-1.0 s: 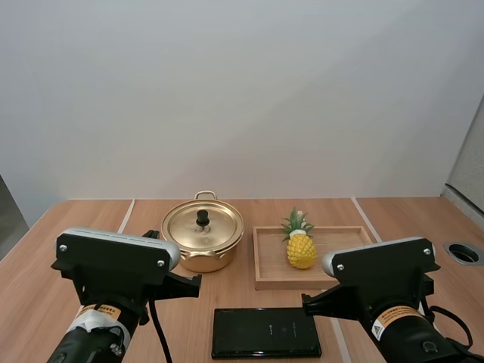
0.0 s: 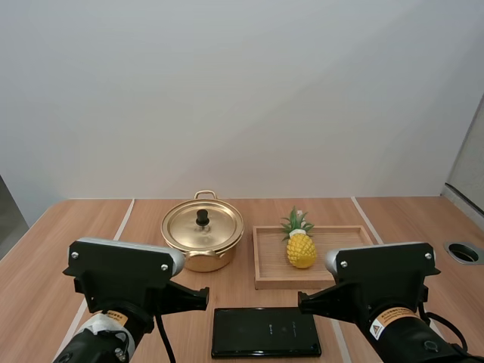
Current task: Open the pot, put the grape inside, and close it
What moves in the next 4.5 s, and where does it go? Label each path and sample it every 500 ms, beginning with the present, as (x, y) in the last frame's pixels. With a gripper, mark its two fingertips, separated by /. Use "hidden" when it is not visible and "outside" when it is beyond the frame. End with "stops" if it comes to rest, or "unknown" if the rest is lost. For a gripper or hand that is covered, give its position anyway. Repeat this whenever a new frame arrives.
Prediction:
robot's left gripper: (166, 257)/(166, 257) (166, 258)/(166, 258) (165, 258)/(165, 258) (159, 259)/(159, 259) (146, 261)/(146, 261) stops

